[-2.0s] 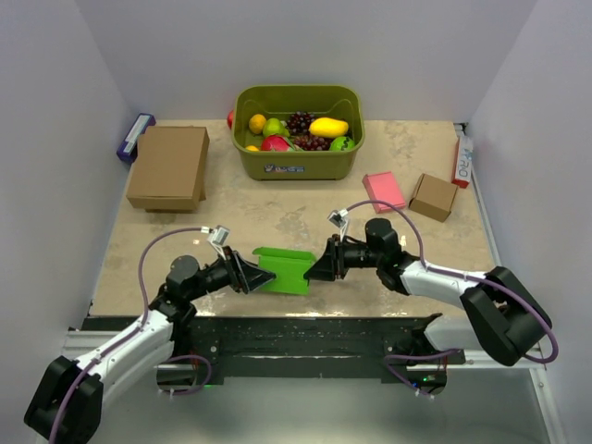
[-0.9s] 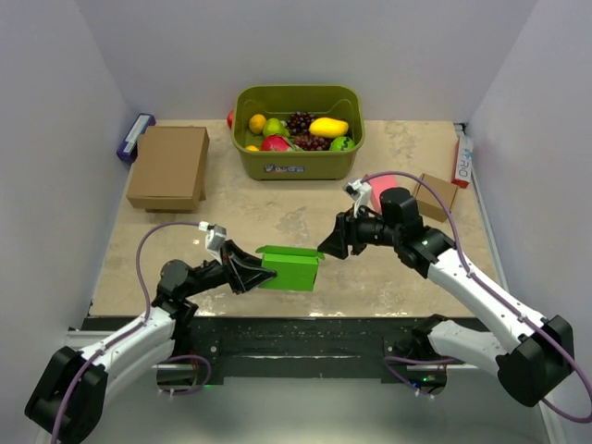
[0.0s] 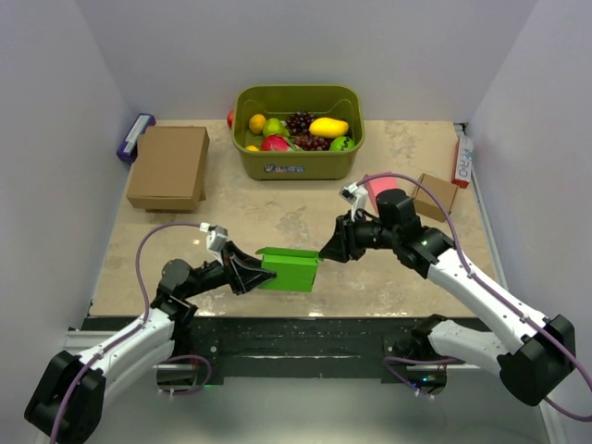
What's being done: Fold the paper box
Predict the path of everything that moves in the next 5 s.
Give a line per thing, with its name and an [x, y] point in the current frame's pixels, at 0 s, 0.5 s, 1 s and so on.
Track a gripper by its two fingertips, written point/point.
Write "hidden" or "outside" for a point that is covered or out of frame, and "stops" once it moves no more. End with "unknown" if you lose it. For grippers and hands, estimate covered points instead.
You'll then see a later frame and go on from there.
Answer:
green paper box: [289, 269] [288, 270] [288, 269] [292, 276] [288, 277] [287, 278] [287, 280] [287, 278] [294, 285] [300, 292] [301, 296]
robot's left gripper: [273, 267]/[275, 272] [273, 267]/[275, 273] [273, 267]/[275, 273] [277, 278]/[281, 285] [274, 279]/[278, 285] [275, 283]/[279, 289] [274, 283]/[278, 290] [274, 281]/[278, 287] [281, 288]/[284, 295] [286, 294]/[287, 301] [288, 297]/[288, 304]
robot's right gripper: [320, 254]/[325, 250] [314, 257]/[318, 255] [317, 251]/[317, 251] [318, 257]/[318, 257] [312, 257]/[312, 257] [311, 256]/[311, 256] [312, 262]/[312, 262] [315, 270]/[315, 270] [306, 258]/[325, 246] [293, 284]/[307, 259] [294, 295]/[303, 271]

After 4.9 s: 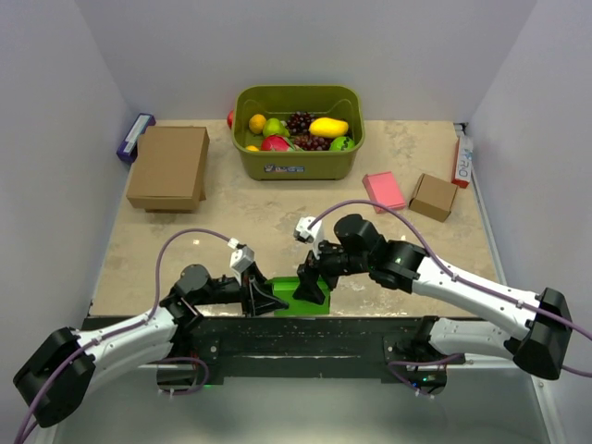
green paper box: [301, 296] [301, 298] [301, 294] [303, 291] [305, 292] [306, 286] [299, 264] [297, 262] stops
robot's left gripper: [288, 297]/[288, 304] [287, 297]/[288, 304] [280, 280]/[286, 296] [264, 260]/[275, 274] [270, 261]/[276, 270] [265, 249]/[277, 266] [260, 224]/[271, 242] [262, 229]/[267, 244] [268, 239]/[271, 249] [264, 229]/[267, 238] [264, 228]/[267, 234]
robot's right gripper: [294, 295]/[303, 270] [299, 296]/[303, 285] [300, 292]/[303, 285] [302, 292]/[304, 285] [304, 293]/[307, 286] [305, 288]/[308, 281] [297, 266]/[300, 258] [296, 263]/[299, 255] stops

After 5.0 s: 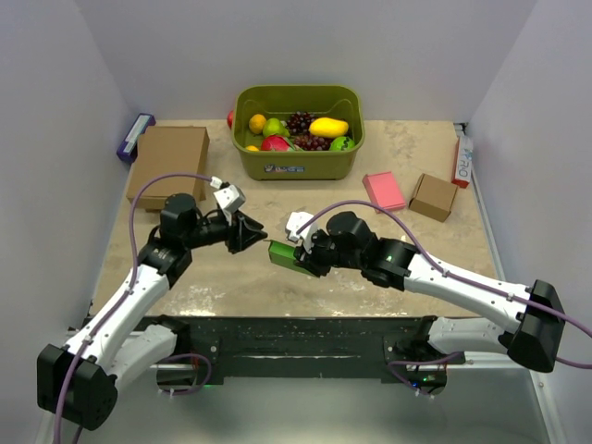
robot's left gripper: [263, 227]/[267, 234] [268, 235]/[271, 241] [268, 237]/[271, 243] [268, 244]/[271, 250] [266, 238]/[271, 246] [265, 234]/[271, 243] [269, 236]/[272, 241] [272, 239]/[272, 239] [274, 238]/[274, 238] [276, 242]/[276, 242] [276, 250]/[276, 250]

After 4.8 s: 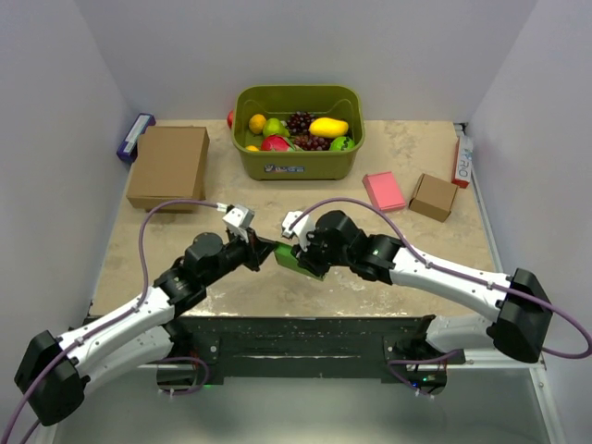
green paper box: [300, 261] [297, 269] [293, 276] [293, 276] [294, 276] [299, 276] [302, 277] stops
robot's left gripper: [277, 245]/[277, 245] [275, 254]/[275, 254] [272, 261]/[272, 261] [271, 261]/[271, 261] [272, 261]/[272, 261] [275, 264]/[275, 264] [280, 263]/[280, 263] stops
robot's right gripper: [299, 262]/[303, 254] [297, 270]/[301, 263] [293, 276]/[296, 269] [292, 275]/[296, 268] [294, 276]/[297, 269] [296, 272]/[310, 255] [306, 259]/[327, 245] [321, 268]/[336, 261] [325, 276]/[335, 272] [328, 278]/[332, 276] [328, 278]/[328, 278]

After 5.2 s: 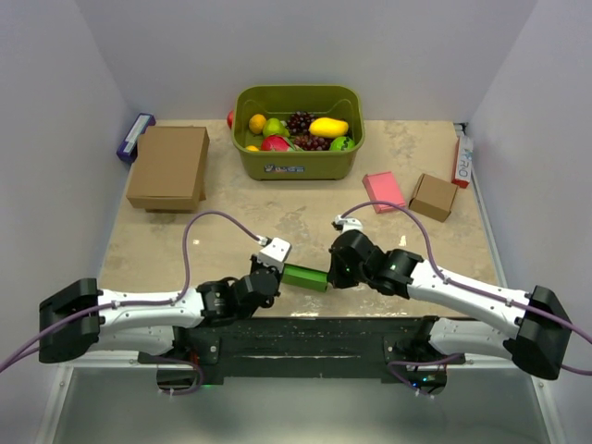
robot's left gripper: [282, 265]/[282, 265] [282, 266]/[282, 266] [283, 267]/[283, 267] [283, 267]/[283, 267] [283, 268]/[283, 268] [281, 273]/[283, 274] [273, 268]/[290, 275] [268, 250]/[279, 251] [268, 265]/[275, 266] [270, 272]/[277, 273] [269, 272]/[275, 273]

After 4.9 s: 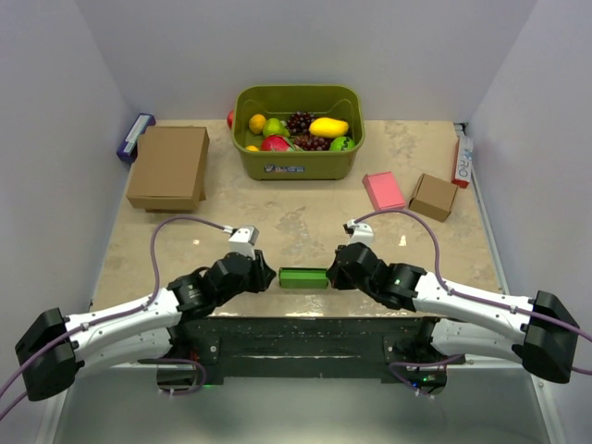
robot's left gripper: [268, 271]/[275, 272] [271, 273]/[277, 274] [268, 275]/[277, 277] [273, 267]/[283, 270] [278, 265]/[282, 266] stops

